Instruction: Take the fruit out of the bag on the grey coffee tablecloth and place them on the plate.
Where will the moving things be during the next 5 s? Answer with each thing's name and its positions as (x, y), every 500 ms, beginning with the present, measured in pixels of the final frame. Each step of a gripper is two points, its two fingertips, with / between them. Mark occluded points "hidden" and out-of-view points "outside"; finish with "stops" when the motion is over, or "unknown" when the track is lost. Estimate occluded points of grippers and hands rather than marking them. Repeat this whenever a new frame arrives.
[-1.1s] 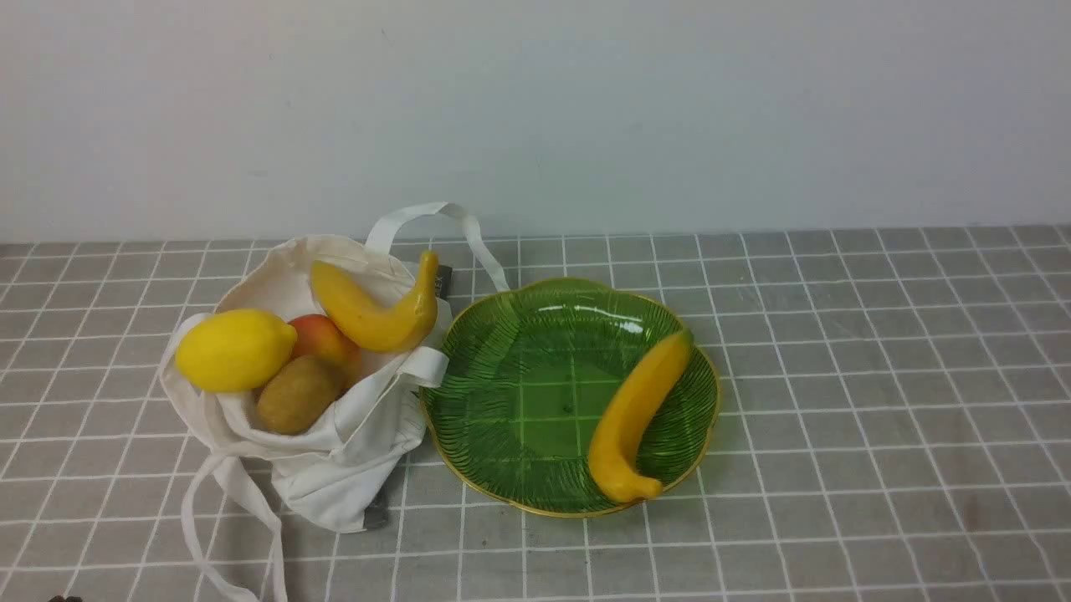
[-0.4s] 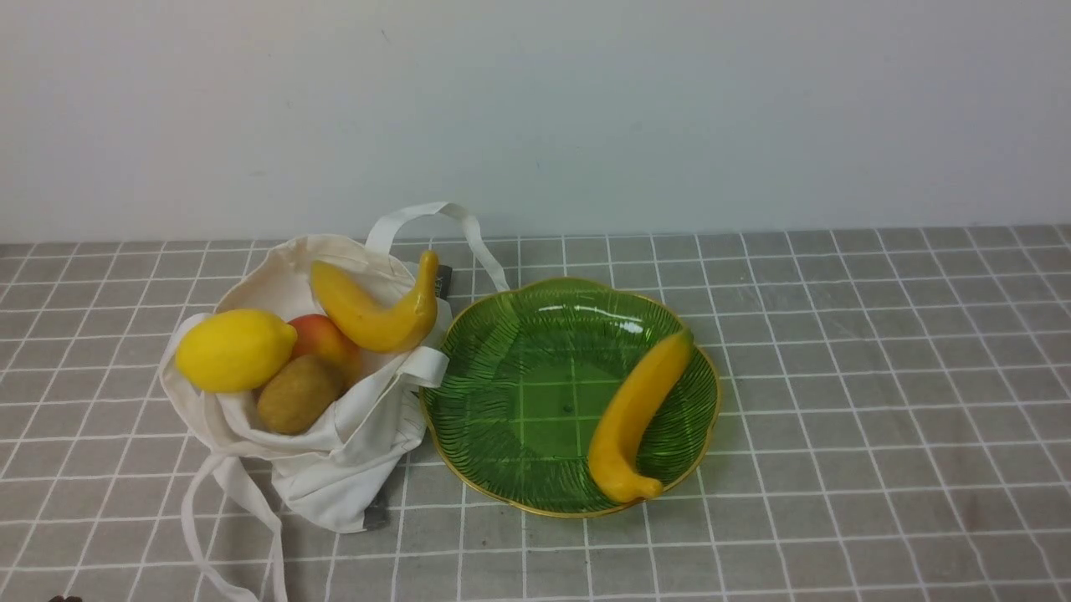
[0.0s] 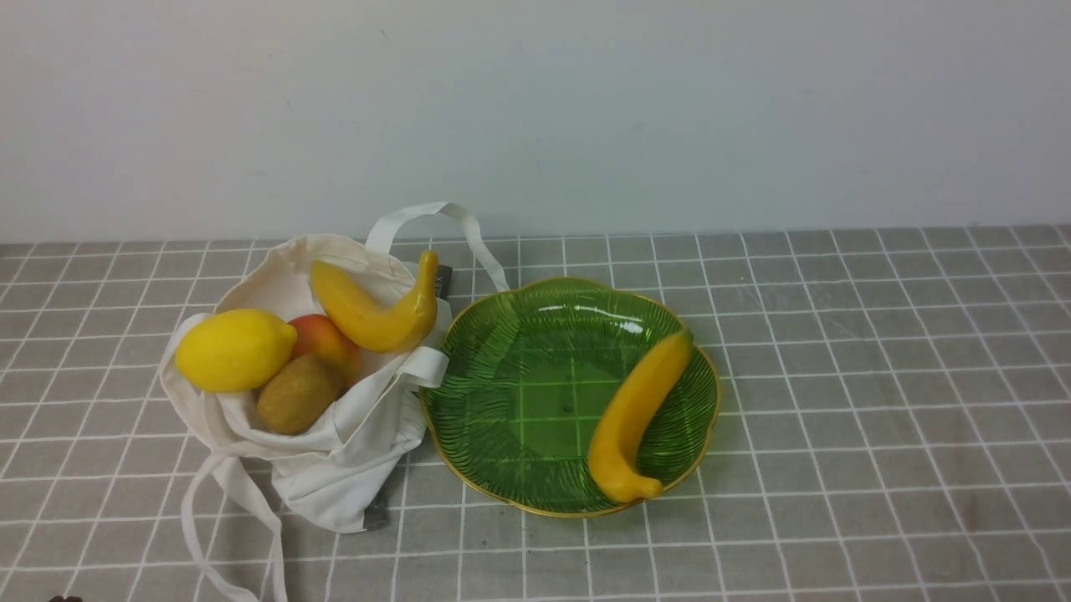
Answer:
curved yellow banana: (378, 313) (378, 313) (378, 313) (378, 313) (378, 313) (378, 313) (381, 305) (389, 281) (523, 350) (562, 391) (550, 408)
robot's left gripper: outside outside (153, 557)/(153, 557) (267, 473)/(267, 473) (320, 391)/(320, 391) (385, 285)/(425, 297) (407, 278)/(460, 299) (392, 234)/(411, 240) (602, 320)/(618, 325) (592, 327)/(649, 337) (552, 150)/(554, 151)

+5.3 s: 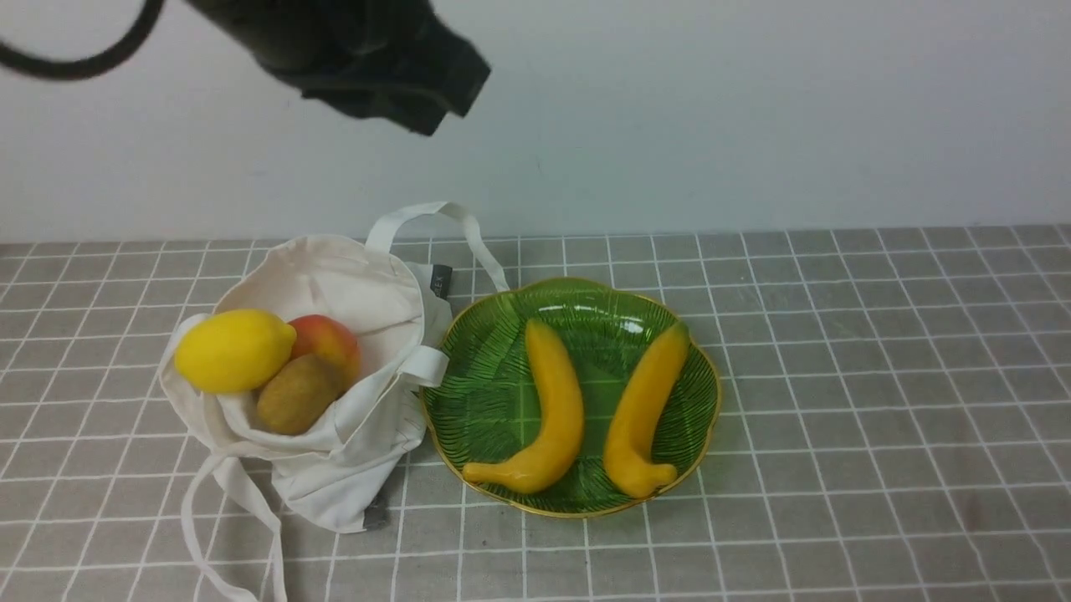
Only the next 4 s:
robot's left gripper: (426, 118)/(426, 118) (239, 494)/(239, 494) (209, 526)/(209, 526) (209, 526)/(209, 526) (108, 567)/(108, 567) outside stops

